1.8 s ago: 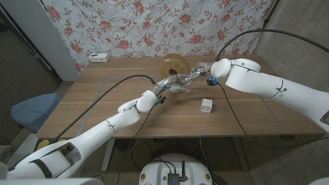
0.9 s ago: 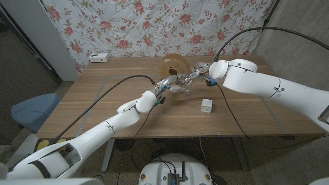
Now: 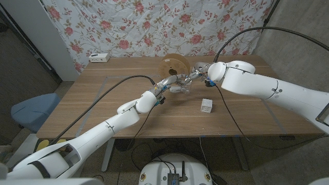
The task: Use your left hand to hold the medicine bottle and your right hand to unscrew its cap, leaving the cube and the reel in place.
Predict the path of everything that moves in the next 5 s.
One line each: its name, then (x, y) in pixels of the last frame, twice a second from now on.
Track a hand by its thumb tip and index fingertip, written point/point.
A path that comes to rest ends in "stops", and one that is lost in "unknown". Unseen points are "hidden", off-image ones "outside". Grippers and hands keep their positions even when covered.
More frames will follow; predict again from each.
right robot hand: (185, 81)/(191, 79) (185, 81)/(190, 78) (185, 82)/(189, 78) (186, 82)/(188, 77) (188, 82)/(186, 77) (189, 82)/(185, 78) (190, 81)/(185, 78) (190, 81)/(185, 78) (189, 82)/(185, 78) (187, 83)/(187, 78) (186, 82)/(189, 79)

